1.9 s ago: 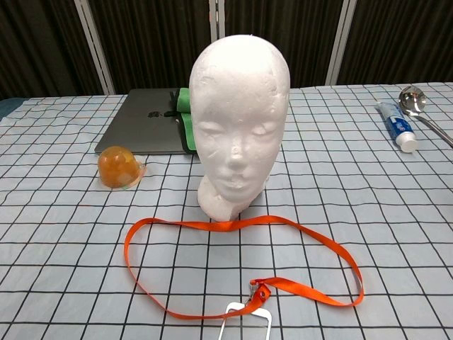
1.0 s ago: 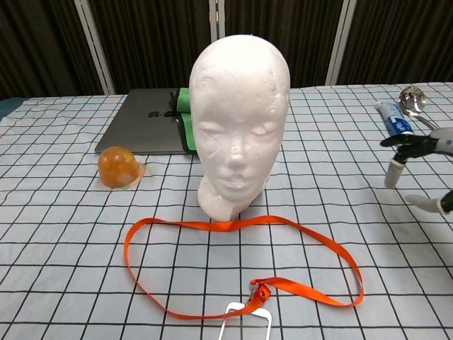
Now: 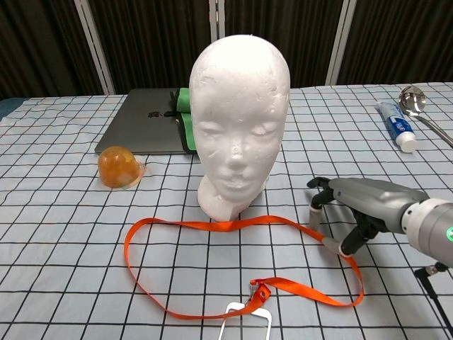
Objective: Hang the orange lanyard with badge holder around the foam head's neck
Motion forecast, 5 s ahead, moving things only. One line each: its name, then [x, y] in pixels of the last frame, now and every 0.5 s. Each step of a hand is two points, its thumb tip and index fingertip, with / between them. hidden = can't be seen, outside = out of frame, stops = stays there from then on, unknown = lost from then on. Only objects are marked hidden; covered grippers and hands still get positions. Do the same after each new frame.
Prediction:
orange lanyard with badge holder: [246, 273] [247, 274] [248, 274] [252, 272] [255, 272] [257, 271] [258, 272] [258, 273] [256, 263] [252, 241] [244, 191]
left robot hand: outside outside outside [48, 196]/[80, 134] [117, 209]/[135, 178] [160, 224]/[170, 211] [164, 232]/[172, 223] [160, 225]/[166, 221] [151, 199]/[158, 198] [124, 160]/[134, 159] [110, 110]/[118, 108]
right robot hand: [323, 240]/[314, 231] [317, 245]/[312, 238] [320, 243]/[320, 237] [339, 232]/[337, 227] [347, 232]/[346, 227] [353, 232]/[352, 227] [356, 233]/[353, 228] [355, 237]/[354, 233] [364, 233]/[362, 230] [379, 203]/[376, 201] [370, 105]/[367, 101]

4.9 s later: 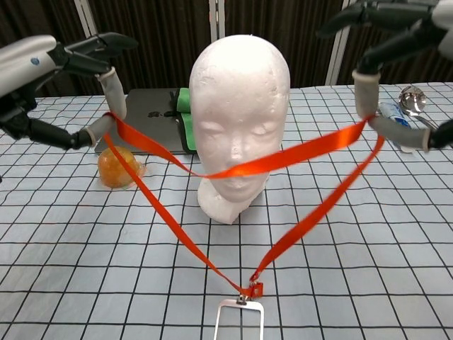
orange lanyard with badge holder: [245, 203] [242, 140] [240, 120] [237, 112] [236, 125] [237, 201] stops
left robot hand: [112, 118]/[120, 118] [105, 75]/[110, 71] [117, 49]/[122, 43] [129, 51]/[133, 46] [137, 67]/[146, 36] [142, 78]/[144, 15] [60, 90]/[74, 13] outside outside outside outside
right robot hand: [370, 121]/[367, 118] [368, 41]/[367, 33] [353, 10]/[353, 3] [333, 7]/[335, 0] [331, 28]/[328, 23] [343, 49]/[350, 0] [410, 27]/[424, 0] [447, 153]/[412, 120] [358, 234]/[295, 216] [271, 266]/[207, 257] [253, 278]/[195, 273]

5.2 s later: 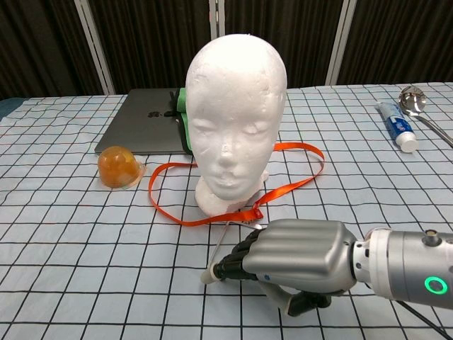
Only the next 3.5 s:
orange lanyard with badge holder: [237, 201] [238, 203] [239, 205] [239, 207] [245, 214] [258, 224] [258, 234] [258, 234]
right robot hand: [258, 282]/[202, 279] [277, 294]/[220, 297] [284, 277]/[230, 283] [286, 269]/[234, 275] [311, 307]/[253, 311] [347, 334]/[282, 336] [382, 294]/[300, 302] [442, 212]/[350, 215]

